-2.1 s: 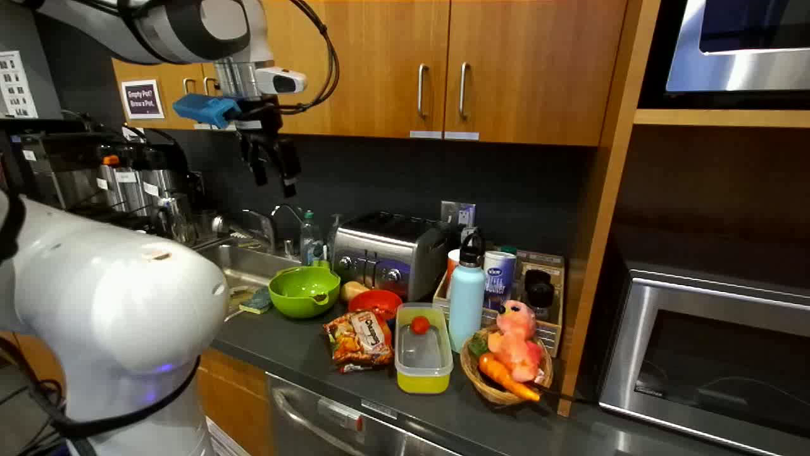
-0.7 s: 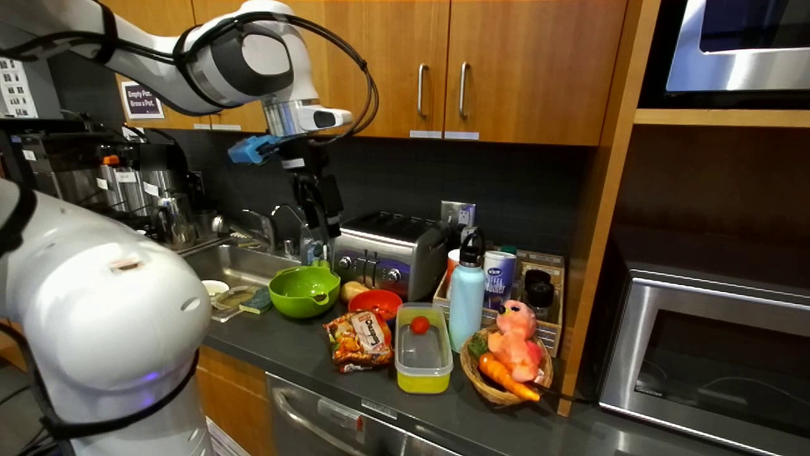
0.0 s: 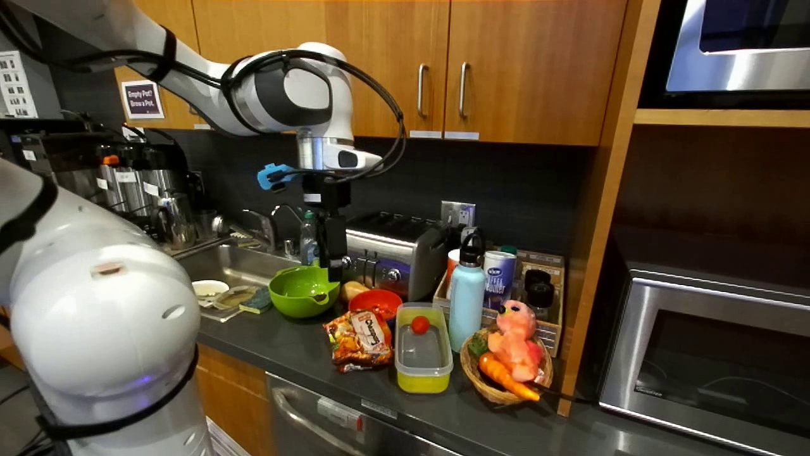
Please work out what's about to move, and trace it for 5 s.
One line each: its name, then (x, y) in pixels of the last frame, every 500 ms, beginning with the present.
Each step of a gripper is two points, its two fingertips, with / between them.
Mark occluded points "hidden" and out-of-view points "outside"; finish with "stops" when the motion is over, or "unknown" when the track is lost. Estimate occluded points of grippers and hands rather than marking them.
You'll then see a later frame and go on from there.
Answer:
gripper: (337, 280)/(327, 268) (328, 291)/(316, 281) (314, 289)/(295, 285) (297, 272)/(274, 272) (297, 270)/(271, 278) (329, 286)/(303, 300) (322, 298)/(294, 316) (329, 308)/(300, 329) (356, 297)/(332, 323) stops

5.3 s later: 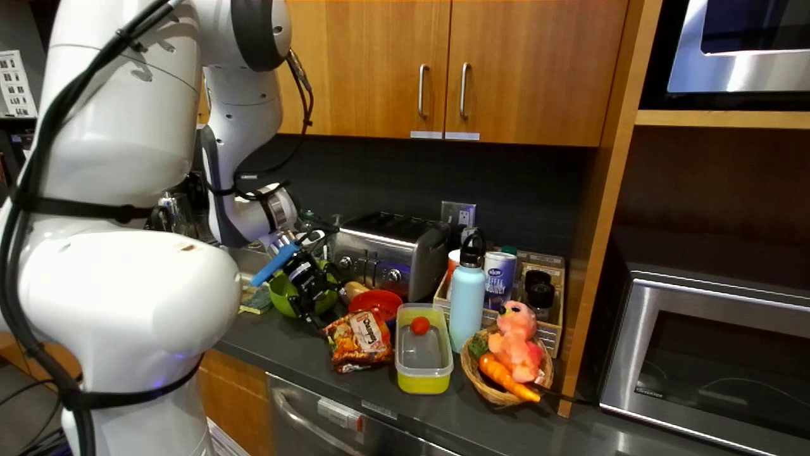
gripper: (349, 305)/(323, 326) (345, 318)/(317, 335) (349, 324)/(320, 343) (359, 335)/(333, 353) (353, 346)/(343, 354) (350, 345)/(343, 350) (340, 332)/(333, 337) (333, 309)/(326, 315) (336, 307)/(323, 317) (347, 321)/(320, 339) (334, 347)/(302, 352)

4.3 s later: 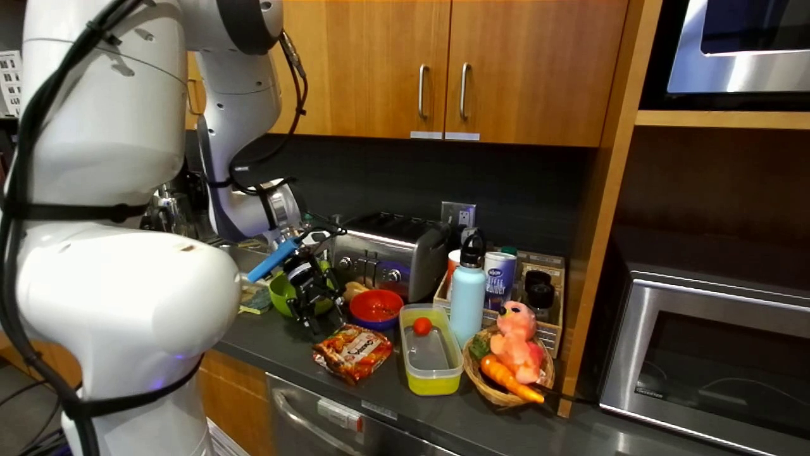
orange noodle packet: (352, 352) (351, 353) (350, 354) (349, 355) (345, 357) (340, 356) (336, 347) (327, 322) (321, 291) (330, 279) (347, 274)
gripper: (344, 316)/(321, 332) (340, 340)/(310, 351) (324, 351)/(291, 350) (324, 353)/(293, 352) (315, 354)/(304, 354) (311, 352)/(310, 352) (311, 333)/(311, 333) (308, 299)/(308, 299) (310, 270)/(309, 270) (318, 258)/(318, 258) (333, 255)/(333, 255)

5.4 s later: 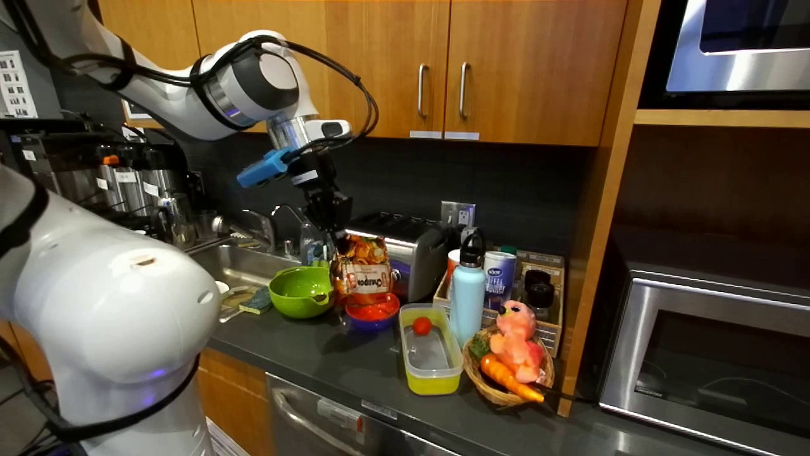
orange noodle packet: (362, 270) (380, 264) (363, 303) (302, 391) hidden hidden hidden hidden hidden hidden hidden
gripper: (345, 250)/(345, 250) (362, 242)/(361, 242) (370, 246)/(367, 246) (376, 245)/(360, 242) (377, 240)/(354, 237) (366, 248)/(342, 245) (347, 284)/(323, 280) (346, 297)/(323, 290) (338, 282)/(315, 282) (334, 275)/(311, 278) (334, 274)/(320, 272)

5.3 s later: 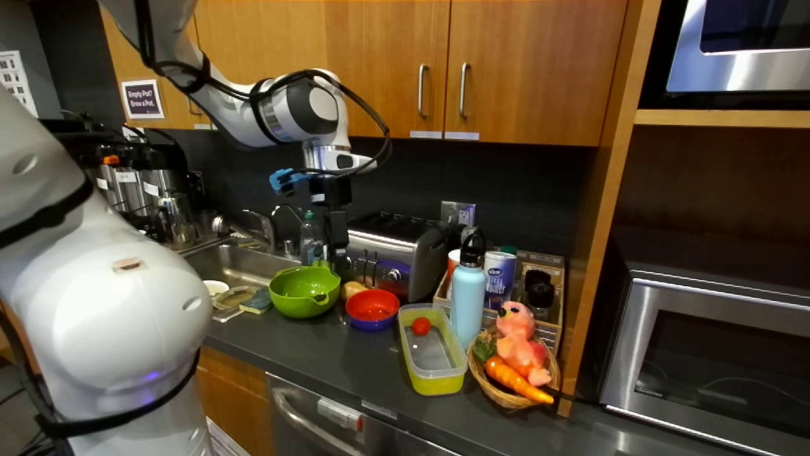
gripper: (344, 269)/(337, 262) (366, 283)/(372, 271) (357, 304)/(377, 293) (363, 327)/(390, 318) (372, 333)/(402, 323) (365, 345)/(396, 337) (368, 355)/(399, 347) (407, 350)/(437, 335) (398, 356)/(430, 343) (381, 359)/(412, 348) (388, 364)/(401, 359)

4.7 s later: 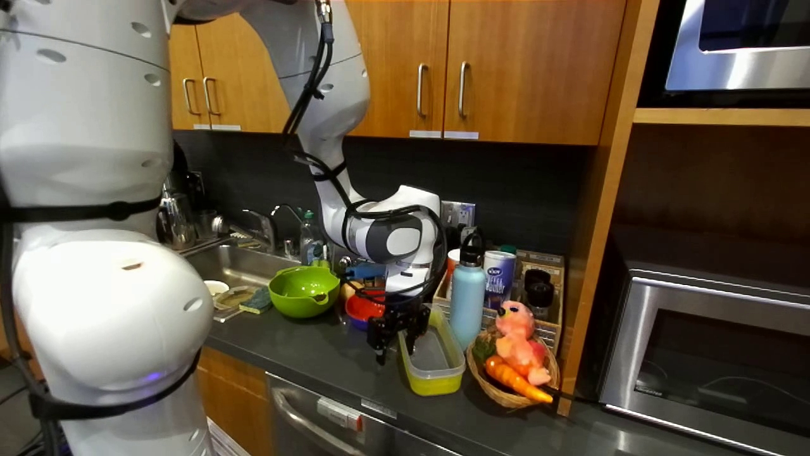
yellow plastic container: (430, 351) (421, 353) (406, 348) (389, 348) (372, 348) (354, 347) (336, 341) stops
small red tomato: hidden hidden hidden hidden hidden (329, 334) (310, 331) stops
gripper: (382, 363)/(408, 353) (391, 364)/(399, 361) (393, 365)/(396, 364) (392, 376)/(396, 375) (379, 380)/(382, 378) (345, 364)/(348, 362) (332, 356)/(334, 354) (333, 345)/(335, 343) (333, 343)/(340, 338) (331, 333)/(347, 320) (311, 306)/(324, 293)

